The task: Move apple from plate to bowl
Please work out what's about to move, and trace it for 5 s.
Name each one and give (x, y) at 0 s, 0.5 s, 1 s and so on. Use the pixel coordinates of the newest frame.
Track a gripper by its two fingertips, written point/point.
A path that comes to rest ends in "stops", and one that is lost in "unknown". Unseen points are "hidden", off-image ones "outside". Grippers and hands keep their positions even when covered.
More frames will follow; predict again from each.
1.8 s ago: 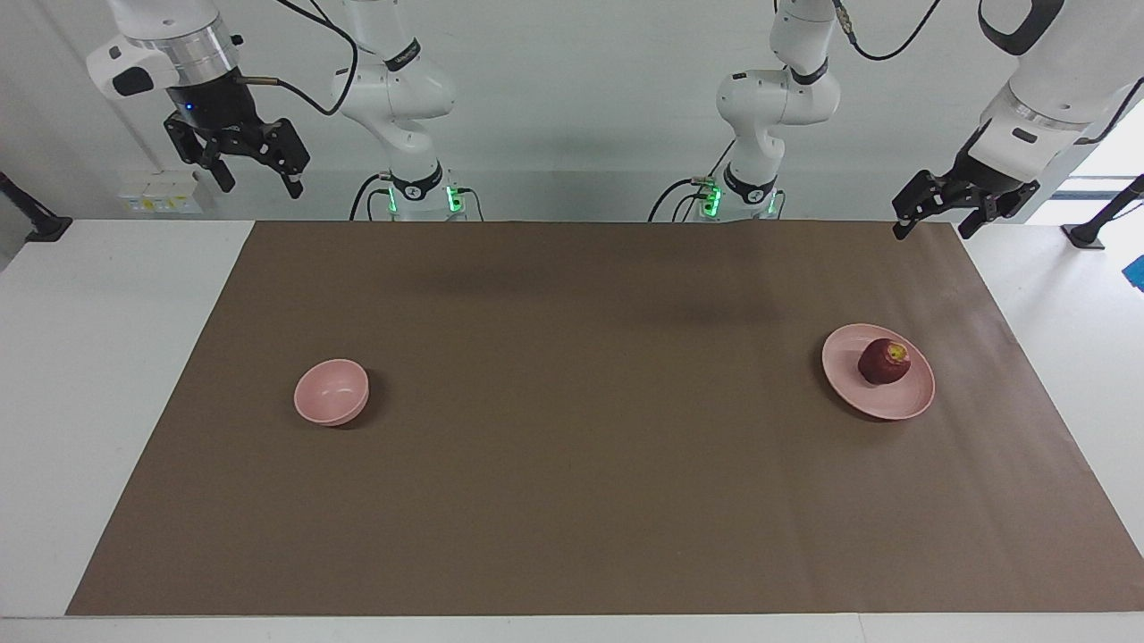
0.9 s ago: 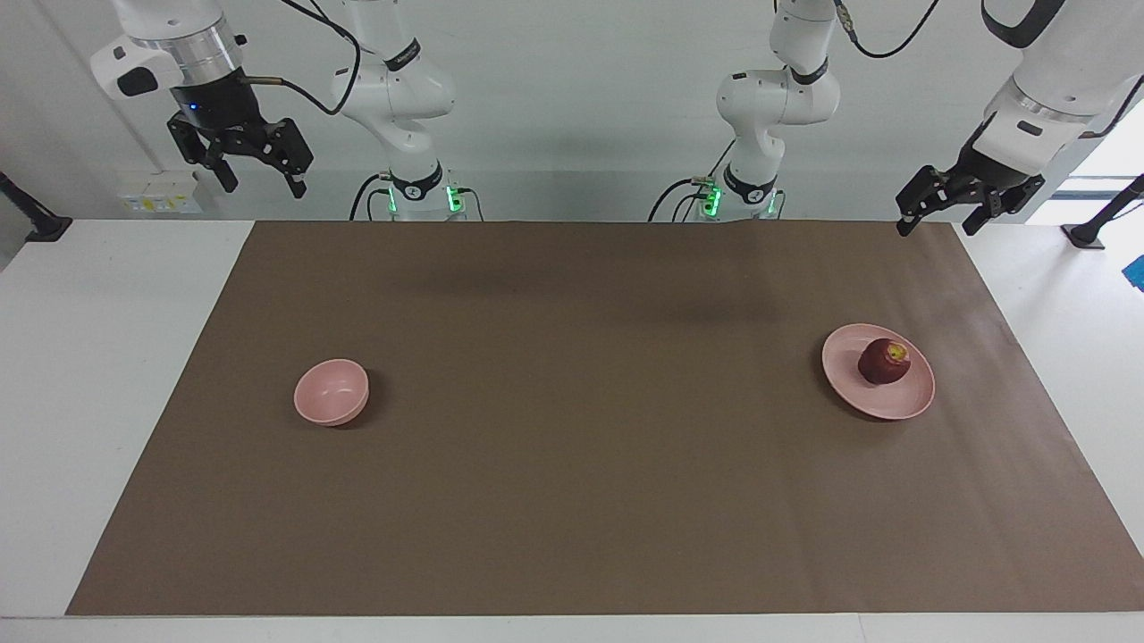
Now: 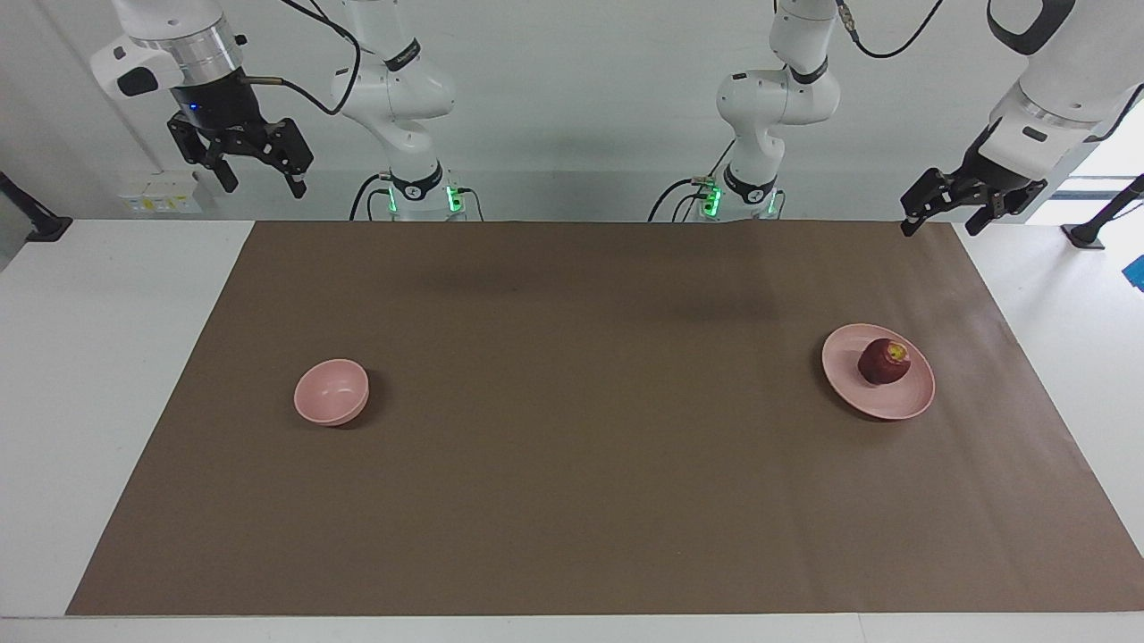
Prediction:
dark red apple: (883, 361) (883, 361) (883, 361) (883, 361) (885, 361) (887, 361) (886, 361) (882, 354) (836, 339) (776, 325) (673, 312)
robot's left gripper: (909, 231)/(970, 230) (909, 264)/(966, 266) (887, 302)/(939, 303) (871, 328)/(918, 328) (869, 354)/(915, 353) (863, 362)/(909, 360) (863, 367)/(898, 361) (865, 361)/(899, 353) (839, 344)/(871, 334) (751, 334)/(782, 319) (649, 320)/(677, 306)

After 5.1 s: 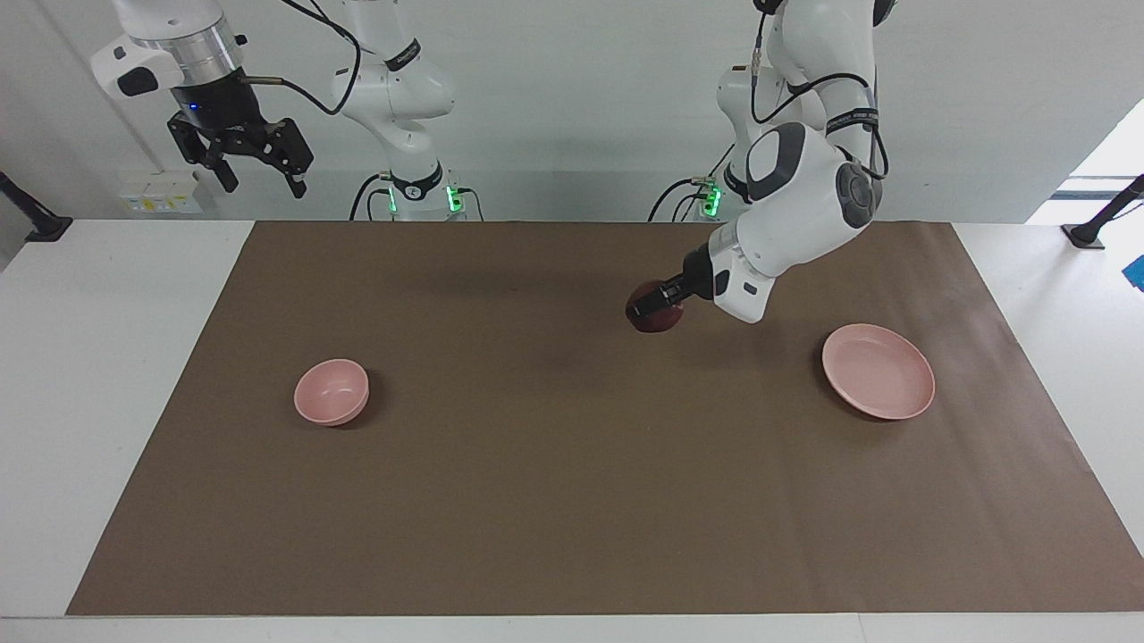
dark red apple: (654, 307) (594, 274) (560, 245) (537, 235) (509, 224) (482, 214) (470, 211) (463, 212) (457, 209) stops
robot's left gripper: (630, 313)/(657, 299) (573, 279)/(600, 268) (543, 255)/(560, 231) (520, 238)/(534, 208) (502, 246)/(508, 206) (464, 227)/(470, 186) (461, 237)/(463, 198) (451, 228)/(452, 190) stops
robot's right gripper: (235, 186)/(298, 192) (281, 195)/(339, 190) (363, 246)/(404, 223) (421, 257)/(442, 223) (446, 247)/(461, 207) (460, 252)/(476, 214) (449, 242)/(461, 203) (449, 240)/(460, 201) (454, 236)/(466, 197) stops

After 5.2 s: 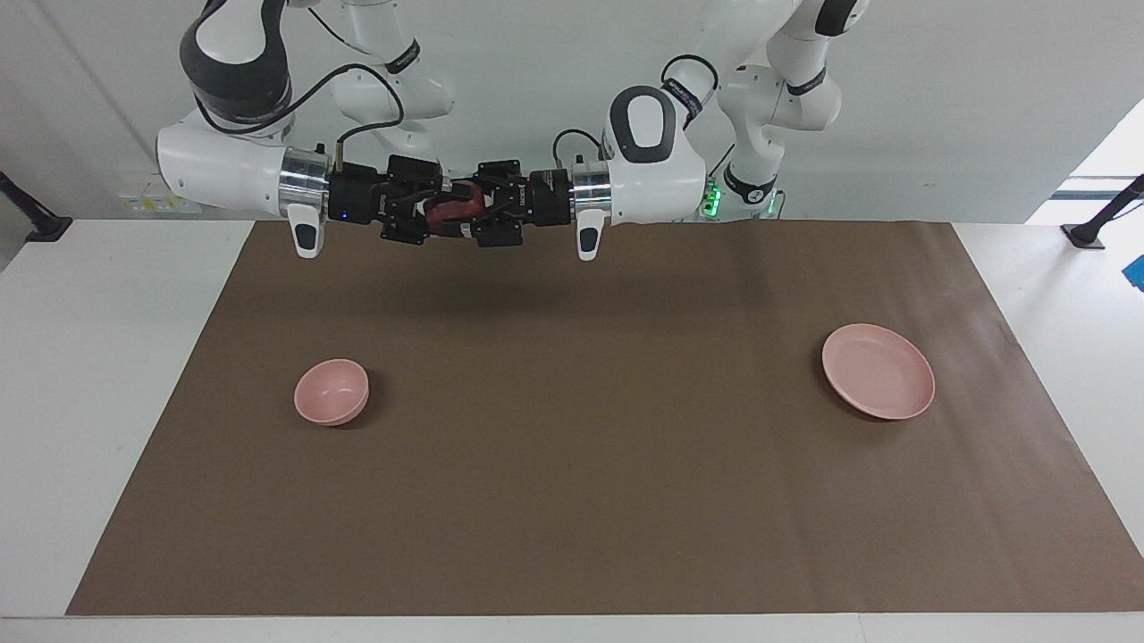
dark red apple: (454, 209) (449, 218) (418, 244) (358, 297) (328, 347) (324, 382) (325, 385) stops
robot's left gripper: (443, 224)/(446, 187) (446, 222)/(449, 179) (465, 243)/(476, 209) (529, 264)/(557, 240) (599, 291)/(635, 274) (717, 283)/(765, 284) (806, 256)/(862, 259) (830, 239)/(889, 241) (834, 242)/(894, 243) (861, 223)/(924, 223) (878, 204)/(942, 205)
robot's right gripper: (460, 230)/(471, 196) (456, 236)/(469, 205) (417, 258)/(439, 231) (337, 310)/(377, 292) (301, 362)/(351, 347) (299, 403)/(347, 387) (296, 403)/(342, 386) (301, 400)/(347, 384) stops

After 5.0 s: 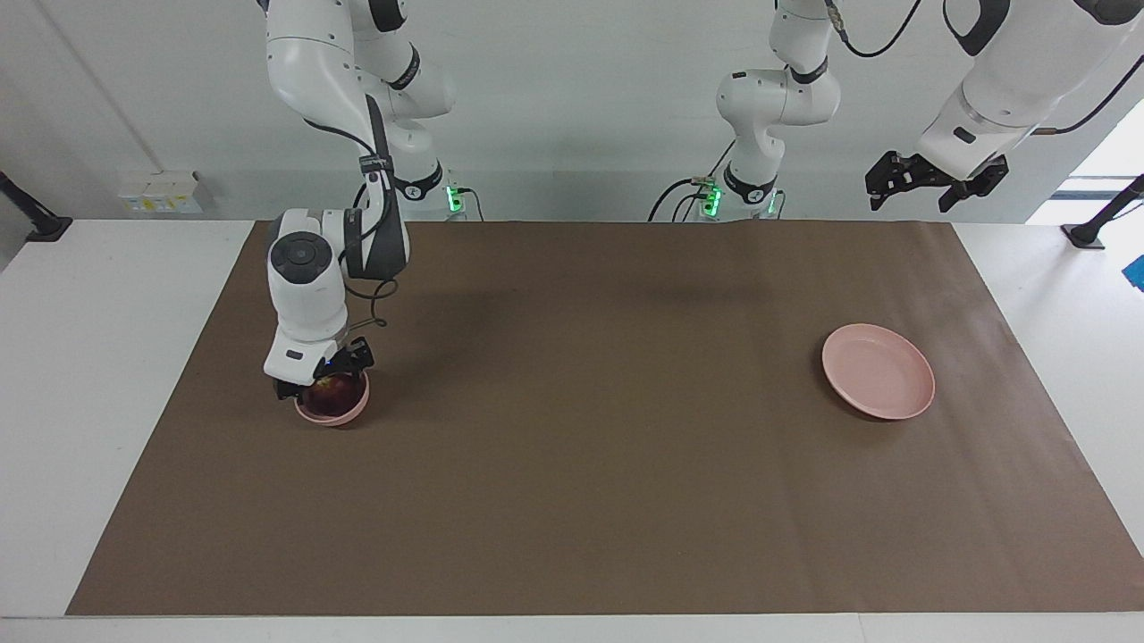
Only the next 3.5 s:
robot's left gripper: (878, 205)/(942, 206) (887, 234)/(949, 239) (894, 240)/(956, 244) (892, 240)/(954, 243) (891, 239)/(952, 242) (886, 235)/(947, 238) stops
robot's right gripper: (301, 398)/(352, 380) (298, 399)/(351, 381) (288, 359)/(349, 352) (274, 274)/(335, 274) (255, 202)/(315, 202) (258, 199)/(319, 196) (224, 203)/(286, 201) (214, 220)/(280, 218)

